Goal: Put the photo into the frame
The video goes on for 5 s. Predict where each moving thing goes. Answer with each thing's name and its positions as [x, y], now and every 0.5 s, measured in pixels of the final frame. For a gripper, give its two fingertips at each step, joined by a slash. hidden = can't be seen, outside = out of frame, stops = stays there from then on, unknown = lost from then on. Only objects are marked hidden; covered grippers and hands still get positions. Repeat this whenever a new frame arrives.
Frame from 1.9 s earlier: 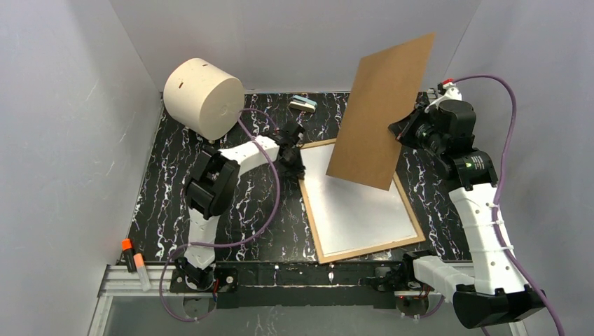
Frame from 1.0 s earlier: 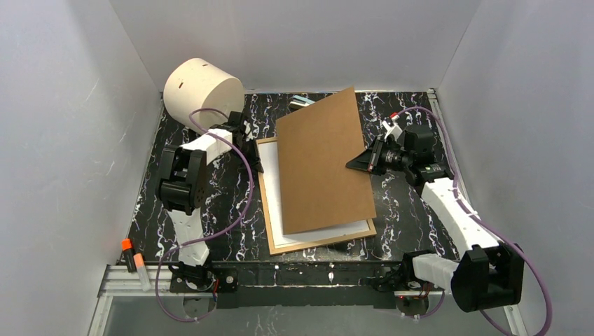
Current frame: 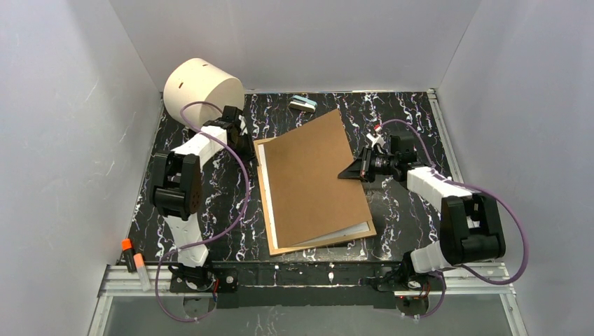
robot's left gripper: [252, 166]/[258, 164] [252, 172]/[256, 170] [255, 172]/[257, 171] [255, 172]/[257, 171] [255, 172]/[257, 171] [255, 172]/[257, 171] [255, 172]/[257, 171] [255, 172]/[257, 171] [254, 174]/[259, 171] [252, 190]/[262, 184] [255, 200]/[261, 196]
robot's right gripper: [339, 176]/[339, 176] [337, 180]/[337, 180] [333, 181]/[335, 183] [334, 181]/[344, 187] [342, 184]/[354, 190] [349, 188]/[354, 191] [349, 187]/[353, 189] [349, 187]/[353, 187] [344, 179]/[356, 181] [346, 200]/[356, 204] [351, 210]/[360, 215]

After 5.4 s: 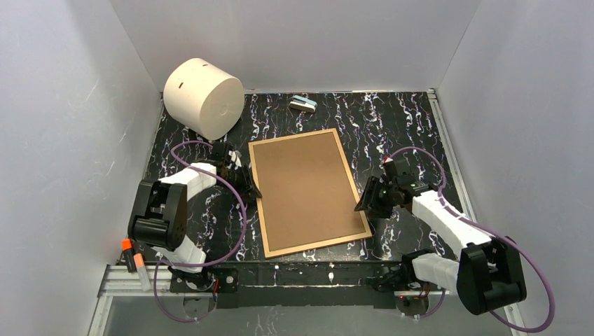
robot's left gripper: [255, 200]/[262, 196] [253, 203]/[259, 200] [246, 185]/[257, 179] [244, 159]/[261, 152] [248, 153]/[263, 148] [250, 154]/[264, 151] [250, 155]/[266, 152] [251, 161]/[268, 158] [252, 169]/[268, 167] stops
robot's right gripper: [355, 208]/[368, 214] [354, 216]/[369, 224] [351, 213]/[366, 220] [334, 162]/[346, 169] [318, 143]/[326, 149] [308, 144]/[317, 148] [303, 138]/[313, 141] [329, 149]/[345, 155] [345, 206]/[363, 217] [343, 222]/[360, 232] [340, 225]/[354, 235]

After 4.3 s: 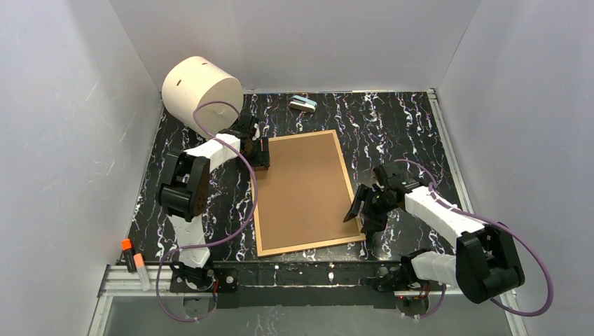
robot's left gripper: [253, 170]/[268, 167] [253, 170]/[267, 167] [253, 170]/[266, 167] [253, 170]/[266, 166] [253, 170]/[266, 167] [248, 178]/[270, 171] [243, 213]/[260, 207] [251, 221]/[263, 216] [252, 221]/[261, 216] [247, 219]/[257, 214] [244, 212]/[253, 209]
robot's right gripper: [345, 219]/[362, 230] [342, 223]/[358, 233] [339, 210]/[347, 222] [346, 217]/[358, 228] [345, 229]/[357, 238] [348, 216]/[361, 224] [344, 227]/[356, 233] [337, 233]/[350, 238] [332, 235]/[348, 238] [327, 234]/[340, 243] [325, 228]/[333, 239]

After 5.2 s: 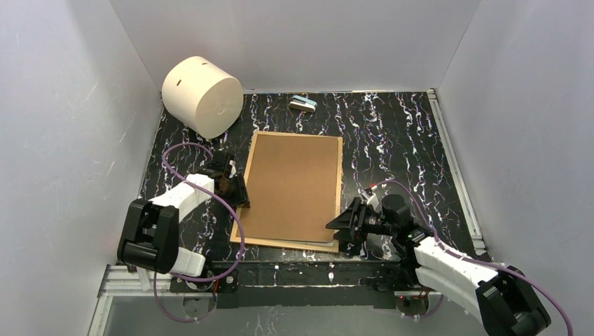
brown backing board: [291, 187] [285, 178] [286, 170] [290, 168] [297, 174] [300, 176] [300, 176] [295, 175] [290, 164] [296, 168] [296, 168]
wooden picture frame: [291, 190] [285, 180] [286, 177] [292, 176] [298, 176] [300, 176] [300, 176] [295, 175] [292, 173] [296, 168] [296, 168]
white photo sheet: [291, 190] [285, 180] [286, 177] [291, 175] hidden hidden hidden hidden [291, 173] hidden hidden
robot's left gripper: [243, 210]/[252, 206] [241, 206]/[251, 203] [242, 206]/[253, 202] [252, 208]/[266, 202] [258, 209]/[272, 203] [258, 209]/[271, 203] [258, 209]/[271, 203] [255, 208]/[267, 203] [250, 205]/[262, 199] [259, 208]/[271, 202] [258, 209]/[270, 203]
robot's right gripper: [326, 224]/[332, 234] [328, 205]/[333, 215] [329, 191]/[332, 196] [343, 200]/[349, 205] [346, 212]/[358, 220] [351, 207]/[361, 213] [348, 206]/[357, 213] [341, 200]/[349, 209] [329, 194]/[332, 203] [323, 180]/[328, 187] [349, 184]/[364, 192]

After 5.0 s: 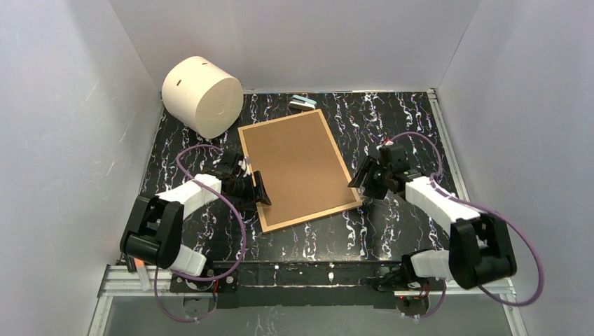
brown backing board: [296, 168] [296, 168] [293, 170] [290, 172] [290, 180] [291, 187] [292, 194] stops
wooden picture frame: [296, 168] [296, 168] [293, 170] [290, 172] [290, 180] [291, 187] [292, 194] stops
robot's left gripper: [258, 209]/[270, 203] [257, 209]/[267, 204] [242, 208]/[260, 200] [234, 182]/[254, 172] [243, 175]/[259, 167] [247, 174]/[260, 167] [245, 183]/[262, 175] [222, 201]/[244, 189] [229, 242]/[252, 226] [240, 248]/[262, 232] [237, 233]/[259, 218]
robot's right gripper: [349, 184]/[364, 193] [347, 194]/[358, 197] [343, 212]/[352, 212] [339, 166]/[356, 170] [332, 152]/[341, 154] [334, 171]/[338, 172] [346, 181]/[357, 185] [334, 131]/[345, 134] [320, 132]/[335, 134] [316, 132]/[332, 134] [329, 147]/[344, 152]

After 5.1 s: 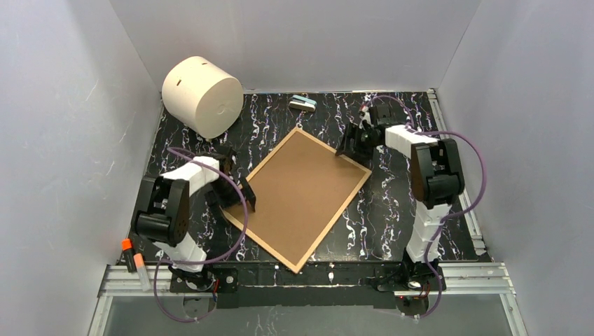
robot's left gripper: [233, 223]/[255, 209] [231, 188]/[251, 175] [232, 187]/[252, 174] [235, 187]/[253, 174] [235, 187]/[252, 174] [235, 187]/[252, 175] [241, 185]/[256, 174] [240, 185]/[256, 174] [233, 156]/[253, 147] [255, 148]/[273, 143] [259, 159]/[277, 156]
robot's right gripper: [335, 154]/[350, 159] [347, 180]/[364, 185] [352, 195]/[367, 200] [352, 202]/[366, 207] [348, 186]/[362, 191] [342, 166]/[355, 171] [334, 172]/[346, 176] [336, 169]/[348, 173] [345, 186]/[361, 192] [344, 223]/[363, 233] [345, 212]/[362, 223]

